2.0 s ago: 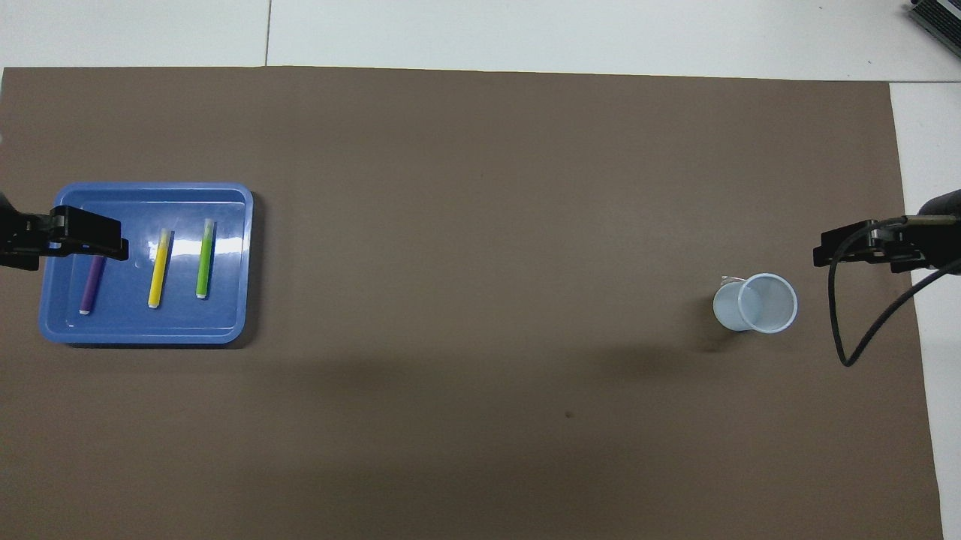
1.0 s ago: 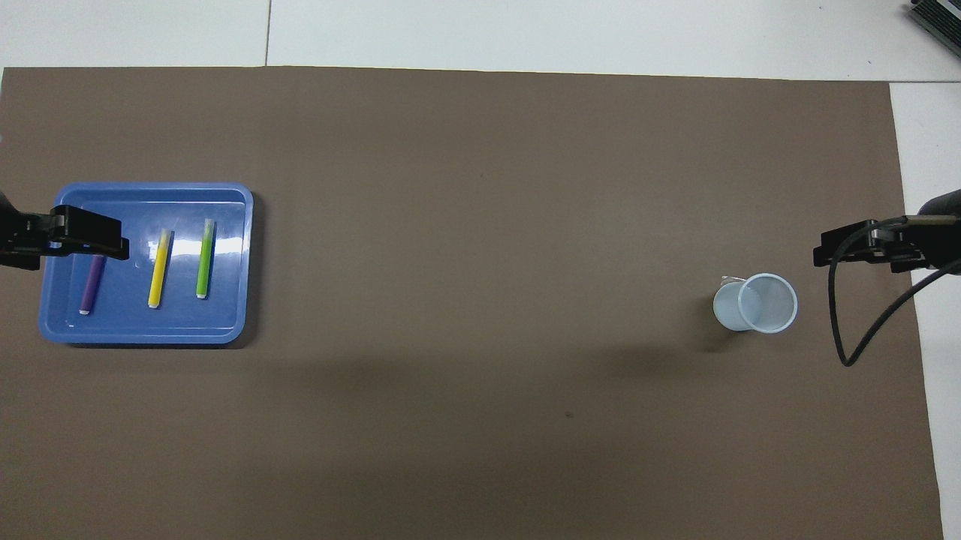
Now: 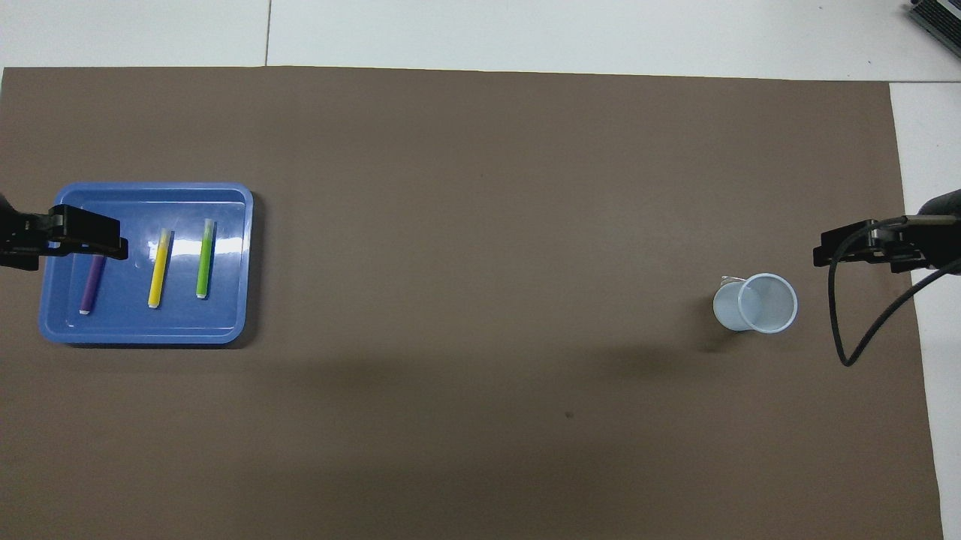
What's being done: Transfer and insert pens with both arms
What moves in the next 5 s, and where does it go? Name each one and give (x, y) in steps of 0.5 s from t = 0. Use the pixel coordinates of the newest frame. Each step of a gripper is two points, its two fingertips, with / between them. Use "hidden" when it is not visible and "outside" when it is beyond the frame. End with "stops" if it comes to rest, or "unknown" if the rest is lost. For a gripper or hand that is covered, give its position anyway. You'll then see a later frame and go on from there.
robot's left gripper: (117, 248)/(32, 259) (114, 248)/(29, 260) (112, 248)/(27, 260) (120, 265)/(42, 277) (149, 275)/(77, 285) (163, 275)/(97, 283) (187, 259)/(128, 265) (211, 252)/(156, 257) (227, 254)/(176, 258) (225, 251)/(188, 254) (213, 247)/(203, 247)

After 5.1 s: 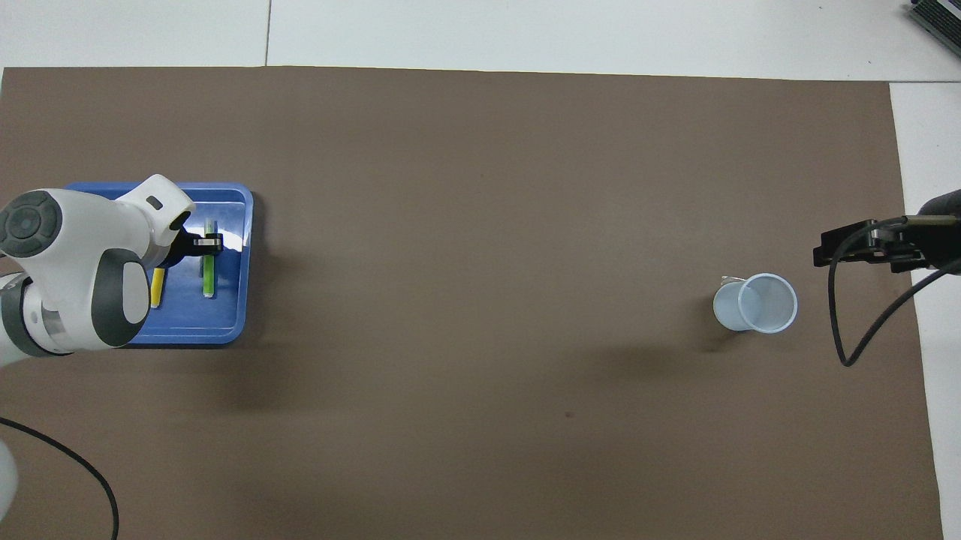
green pen: (209, 260) (207, 257) (214, 235) (269, 234) (321, 239) (360, 248) (375, 256) stops
robot's left gripper: (213, 247)/(203, 247) (212, 246)/(202, 247) (213, 219)/(203, 222) (267, 215)/(259, 223) (320, 228)/(317, 240) (354, 242)/(352, 254) (370, 250)/(368, 262) stops
robot's right gripper: (892, 263)/(819, 257) (886, 263)/(813, 258) (818, 260)/(750, 260) (727, 269)/(669, 262) (613, 274)/(560, 245) (548, 262)/(506, 219) (476, 277)/(433, 233) (435, 287)/(389, 245) (418, 284)/(377, 247) (406, 273)/(381, 251) (396, 267)/(387, 259)

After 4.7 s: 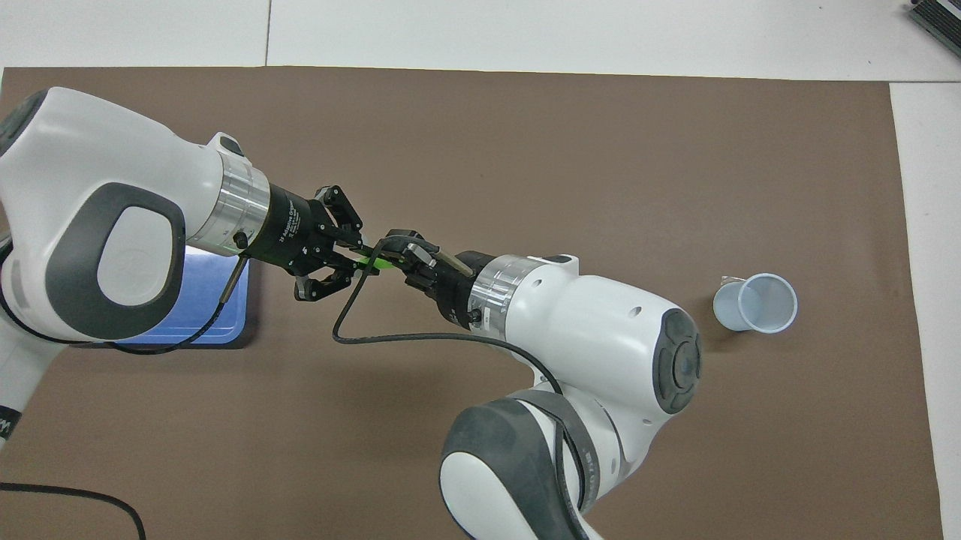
green pen: (374, 261) (373, 264) (380, 267) (454, 296) (680, 325) (748, 320) (786, 308) (791, 302) (775, 306) stops
robot's left gripper: (374, 256)/(371, 268) (372, 257)/(370, 269) (373, 248)/(368, 278) (373, 259)/(360, 295) (311, 306)/(281, 325) (197, 291)/(164, 294) (131, 276)/(97, 274) (126, 267)/(94, 264) (147, 258)/(118, 255) (162, 254)/(134, 251) (167, 251)/(143, 248)
robot's right gripper: (398, 267)/(387, 257) (396, 267)/(387, 259) (401, 269)/(392, 261) (492, 296)/(481, 291) (690, 313)/(678, 317) (780, 303)/(770, 311) (788, 283)/(779, 293) (796, 296)/(788, 304) (783, 303)/(773, 311) (772, 277)/(739, 306) (730, 277)/(695, 303)

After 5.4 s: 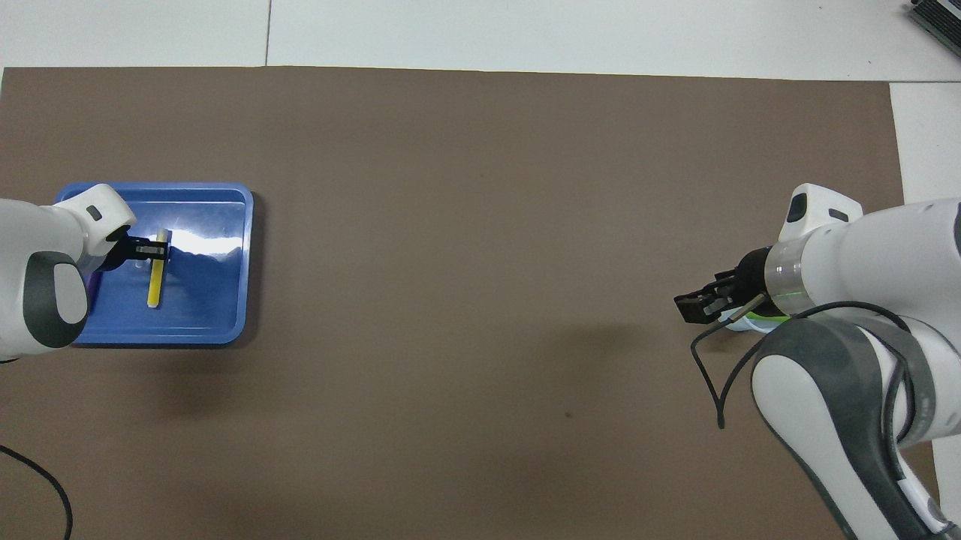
yellow pen: (158, 268) (155, 271) (159, 263) (200, 270) (255, 268) (303, 272) (335, 282) stops
robot's left gripper: (161, 248)/(152, 247) (162, 251)/(153, 251) (167, 240)/(157, 241) (201, 247)/(192, 253) (266, 250)/(260, 260) (306, 258)/(303, 270) (323, 276)/(321, 289) (336, 279)/(335, 292) stops
robot's right gripper: (693, 291)/(649, 307) (621, 313)/(576, 302) (570, 318)/(525, 286) (525, 323)/(478, 286) (524, 330)/(473, 296) (496, 325)/(447, 287) (425, 313)/(378, 267) (390, 303)/(342, 260) (380, 295)/(344, 263) (367, 284)/(355, 273) (366, 283)/(357, 274)

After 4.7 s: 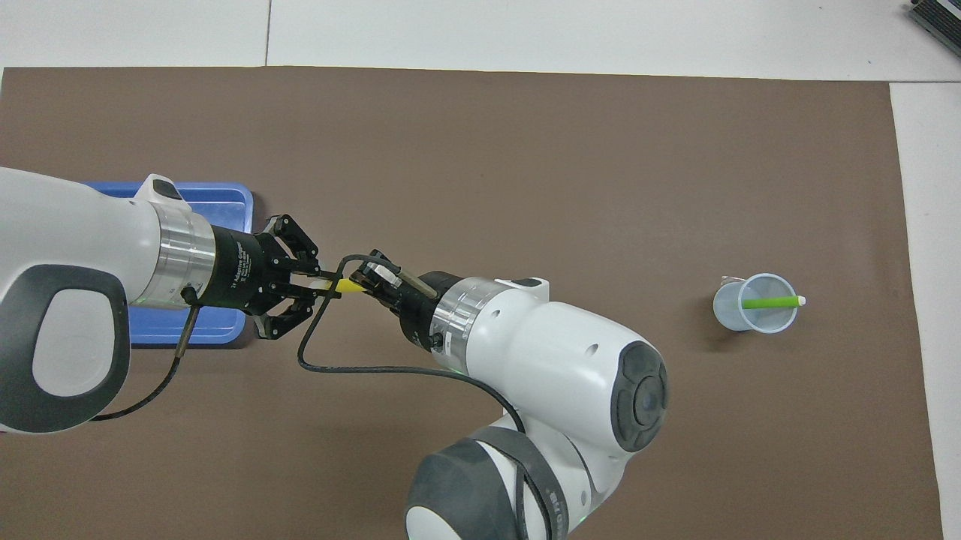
yellow pen: (339, 285) (348, 288) (408, 298) (589, 308) (731, 318) (776, 312) (782, 308) (762, 309) (754, 308) (752, 309) hidden
robot's left gripper: (334, 277)/(333, 290) (335, 269)/(332, 299) (335, 267)/(327, 306) (283, 303)/(259, 328) (185, 311)/(152, 319) (98, 304)/(65, 301) (92, 286)/(59, 280) (97, 273)/(67, 267) (99, 267)/(68, 260) (101, 261)/(80, 256) (97, 260)/(87, 258)
robot's right gripper: (366, 283)/(357, 274) (368, 285)/(358, 277) (437, 281)/(426, 276) (587, 299)/(576, 300) (741, 301)/(731, 308) (777, 281)/(769, 290) (784, 296)/(776, 303) (781, 300)/(770, 309) (771, 291)/(740, 317) (736, 293)/(703, 314) (694, 299)/(653, 314)

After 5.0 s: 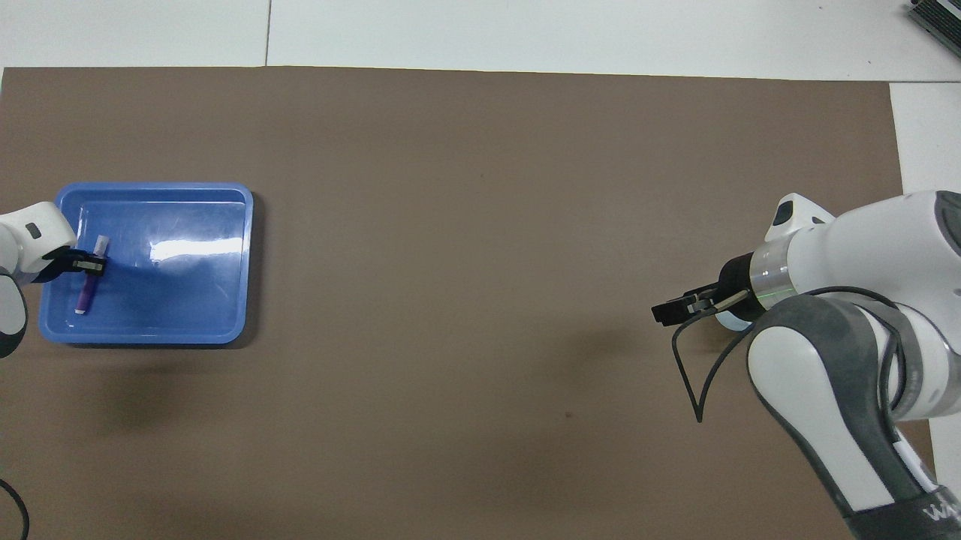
purple pen: (92, 276) (114, 264) (164, 255) (238, 249) (273, 264) (305, 278) (317, 293) (318, 292) (327, 290) (336, 288) (352, 284)
robot's left gripper: (97, 260)/(87, 258) (115, 245)/(105, 245) (158, 233)/(149, 239) (231, 231)/(224, 240) (285, 252)/(281, 262) (311, 277)/(308, 289) (318, 283)/(316, 295) (319, 282)/(317, 294) (319, 283)/(317, 296) (319, 279)/(316, 299) (314, 257)/(299, 318)
robot's right gripper: (694, 299)/(653, 314) (664, 307)/(622, 312) (639, 305)/(597, 302) (554, 306)/(512, 290) (473, 301)/(439, 269) (411, 308)/(374, 276) (380, 321)/(345, 296) (366, 312)/(336, 291) (352, 304)/(343, 297) (354, 302)/(345, 296) (366, 295)/(357, 288)

